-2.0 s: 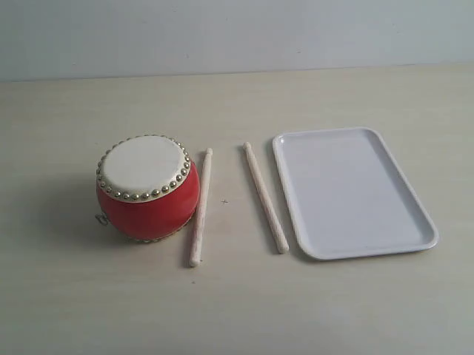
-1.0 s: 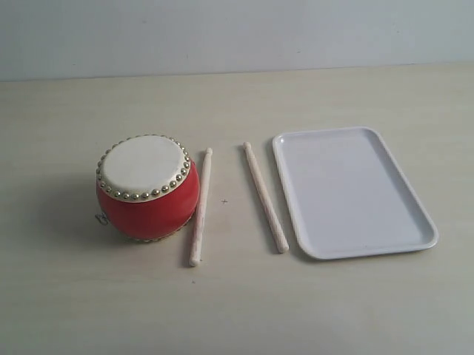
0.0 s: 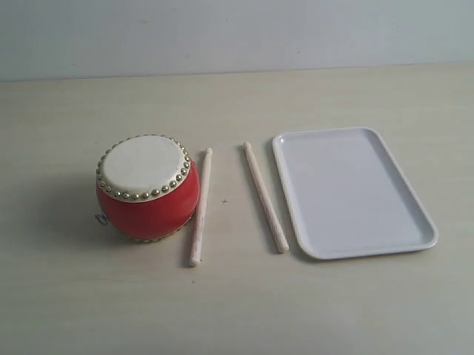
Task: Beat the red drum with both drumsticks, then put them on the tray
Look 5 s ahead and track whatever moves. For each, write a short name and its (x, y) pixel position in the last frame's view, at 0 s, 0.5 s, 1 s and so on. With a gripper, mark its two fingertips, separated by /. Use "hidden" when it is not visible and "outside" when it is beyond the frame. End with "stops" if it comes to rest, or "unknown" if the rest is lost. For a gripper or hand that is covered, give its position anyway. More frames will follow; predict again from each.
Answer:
robot's left gripper: outside outside outside outside outside (97, 138)/(97, 138) (198, 150)/(202, 150) (229, 189)/(278, 192) (217, 247)/(267, 249) (191, 241)/(238, 242) (191, 256)/(234, 260)

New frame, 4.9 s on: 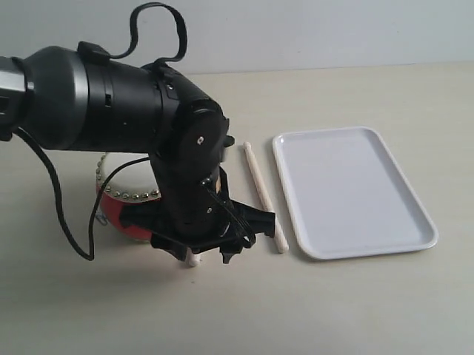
wooden drumstick: (201, 207) (201, 207) (201, 207) (201, 207) (209, 193) (218, 174) (223, 121) (163, 114) (125, 152) (96, 161) (63, 157)
robot's left gripper: (188, 255)/(232, 259) (190, 246)/(230, 251) (191, 239)/(230, 244) (189, 248)/(228, 252) (200, 254)/(216, 255) (207, 236)/(222, 237) (223, 197)/(240, 199) (144, 198)/(159, 204) (88, 249)/(104, 255) (62, 263)/(77, 270) (40, 254)/(55, 259)

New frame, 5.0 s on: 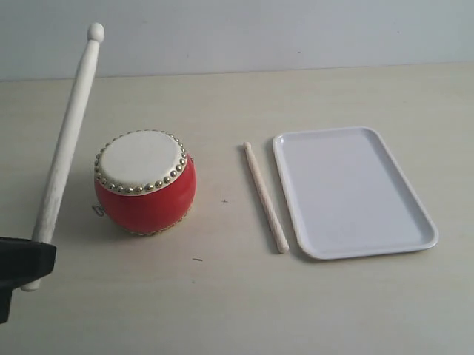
wooden drumstick: (63, 157) (49, 146) (35, 135) (35, 137) (34, 138) (34, 140) (34, 140) (34, 140) (33, 139) (26, 133) (8, 87)
wooden drumstick: (266, 197) (266, 197) (266, 197) (266, 197) (266, 197) (266, 197) (266, 197) (266, 197) (265, 197) (263, 193) (268, 158)
robot's left gripper: (40, 254)/(55, 259) (20, 236)/(35, 240) (19, 235)/(34, 239) (18, 236)/(33, 240) (16, 238)/(31, 243) (16, 240)/(31, 244) (16, 240)/(31, 244) (16, 240)/(31, 244) (16, 240)/(31, 244) (16, 239)/(31, 243) outside
robot's right gripper: outside (325, 126)/(326, 126) (286, 230)/(298, 224) (259, 233)/(283, 223) (258, 223)/(282, 215) (260, 231)/(284, 224) (258, 235)/(282, 229) (259, 234)/(284, 227) (260, 238)/(284, 231) (266, 237)/(278, 233) (280, 190)/(292, 184)

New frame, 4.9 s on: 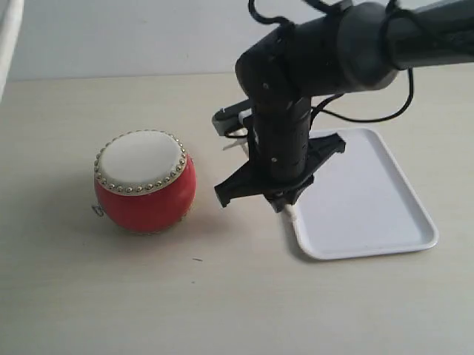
wooden drumstick: (1, 70) (32, 156) (55, 224) (51, 217) (50, 205) (53, 218) (37, 191) (24, 164) (53, 215) (15, 136) (2, 117)
wooden drumstick: (264, 165) (286, 131) (289, 119) (222, 169) (212, 160) (219, 148) (224, 149) (215, 126) (207, 87) (211, 170) (210, 159)
robot's left gripper: outside outside outside (3, 285)/(16, 291) (6, 268)/(20, 273) outside/(8, 263) outside/(4, 291) outside outside/(7, 298) outside outside
robot's right gripper: (273, 206)/(285, 200) (296, 139)/(309, 130) (335, 172)/(348, 161) (257, 219)/(268, 210) (255, 245)/(266, 237) (249, 175)/(261, 166) (261, 193)/(272, 184) (263, 258)/(273, 249) (245, 158)/(257, 149) (238, 209)/(250, 201) (248, 253)/(259, 243)

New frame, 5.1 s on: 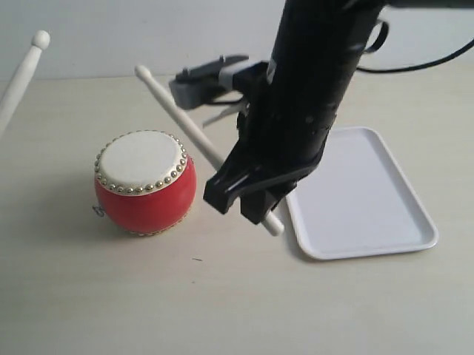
wooden drumstick: (2, 118) (63, 211) (42, 121) (18, 115) (24, 128) (25, 128) (25, 124) (26, 124) (54, 127) (99, 132) (137, 136)
wooden drumstick: (210, 150) (218, 103) (364, 122) (387, 207) (378, 186) (381, 180) (386, 185) (383, 187) stops
robot's left gripper: outside (25, 306)/(36, 312) (23, 220)/(35, 227) (18, 224)/(30, 229) (23, 247)/(35, 252) (27, 234)/(39, 238) (27, 230)/(39, 235) (27, 230)/(39, 235) (35, 223)/(48, 227) (142, 250)/(150, 252) (152, 246)/(158, 249)
robot's right gripper: (246, 222)/(257, 212) (256, 184)/(268, 174) (385, 189)/(398, 183) (402, 254)/(415, 252) (381, 208)/(393, 206) (396, 219)/(409, 218) (394, 228)/(406, 227) (394, 228)/(409, 227) (378, 157)/(395, 157) (262, 142)/(276, 147) (189, 164)/(218, 164)

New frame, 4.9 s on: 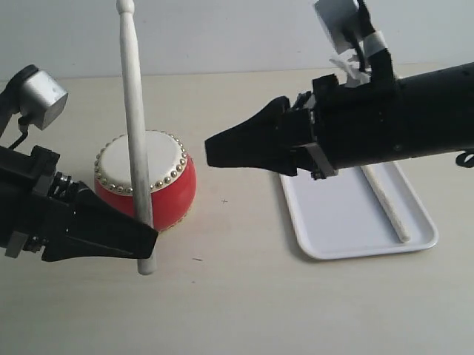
wooden drumstick: (136, 136) (141, 136) (147, 135) (149, 134) (148, 132) (147, 131) (144, 130) (271, 94) (304, 124) (336, 154) (354, 177)
robot's left gripper: (152, 246)/(158, 249) (160, 264)/(166, 267) (171, 244)/(177, 245) (173, 243)/(179, 243) (173, 240)/(179, 241) (173, 239)/(179, 240) (168, 238)/(185, 241) (144, 232)/(152, 234) (117, 202)/(117, 202) stops
robot's right gripper: (201, 154)/(230, 154) (167, 166)/(199, 169) (138, 203)/(172, 198) (131, 178)/(166, 172) (128, 190)/(163, 187) (134, 193)/(144, 192) (135, 193)/(145, 192) (256, 135)/(265, 138) (358, 195)/(370, 196) (355, 211)/(367, 211) (351, 208)/(363, 208)

